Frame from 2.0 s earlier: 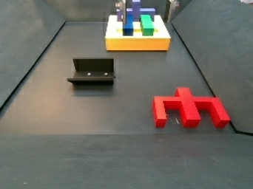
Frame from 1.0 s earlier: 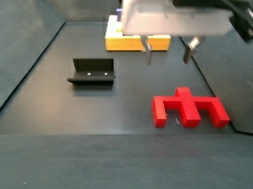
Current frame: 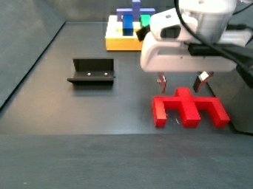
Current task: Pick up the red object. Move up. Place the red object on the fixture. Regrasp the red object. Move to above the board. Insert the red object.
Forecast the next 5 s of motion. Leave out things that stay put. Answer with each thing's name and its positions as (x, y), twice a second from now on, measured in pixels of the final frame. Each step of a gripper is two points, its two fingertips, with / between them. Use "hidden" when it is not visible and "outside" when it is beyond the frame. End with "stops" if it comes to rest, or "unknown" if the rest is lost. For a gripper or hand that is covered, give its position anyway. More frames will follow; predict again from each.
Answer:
red three-pronged block: (189, 108) (189, 108) (190, 108) (192, 109) (191, 108) (192, 109) (192, 101) (191, 91) (170, 75) (151, 66) (133, 59)
gripper: (161, 89)/(193, 89) (163, 96)/(195, 97) (166, 98)/(197, 98) (176, 99)/(190, 99) (175, 97)/(190, 98) (177, 99)/(192, 99) (177, 92)/(193, 93) (177, 81)/(193, 81) (156, 65)/(171, 66) (139, 55)/(154, 57) (124, 47)/(139, 49)

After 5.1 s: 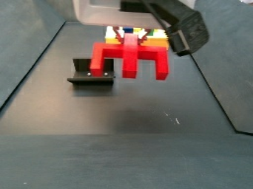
red three-pronged block: (130, 57) (116, 46) (108, 41) (98, 45) (89, 48) (79, 51) (85, 57) (90, 64) stops
gripper: (121, 45)/(136, 46) (108, 33)/(124, 33) (100, 26)/(115, 26) (91, 31)/(105, 32) (81, 36)/(95, 37) (74, 38)/(87, 39) (81, 44)/(94, 45) (84, 51)/(96, 52) (76, 49)/(104, 50) (74, 42)/(102, 44) (70, 33)/(100, 34)

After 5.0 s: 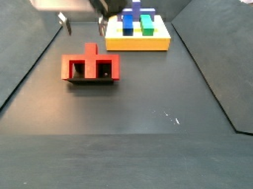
gripper: (70, 33)/(100, 34) (65, 28)/(96, 28) (67, 31)/(98, 31) (70, 29)/(102, 28) (73, 36)/(104, 34) (77, 44)/(106, 42) (78, 51)/(106, 50) (77, 53)/(104, 51) (85, 54)/(103, 53) (87, 53)/(100, 52) (85, 51)/(98, 50)

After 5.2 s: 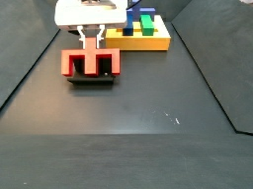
red three-pronged block: (91, 58) hidden hidden hidden hidden hidden hidden (137, 0) (137, 5) (138, 9) (139, 15)
gripper: (85, 49)/(98, 49) (83, 45)/(96, 45) outside outside outside outside outside outside outside outside (133, 7)/(143, 7)

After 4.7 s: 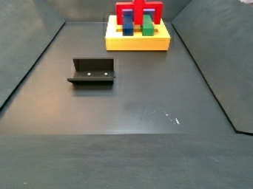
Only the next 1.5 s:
red three-pronged block: (139, 9) (139, 17) (138, 19) (137, 24)
gripper: (133, 0)/(144, 0) (133, 9)/(143, 8) (132, 9)/(143, 9) (131, 17)/(141, 16)

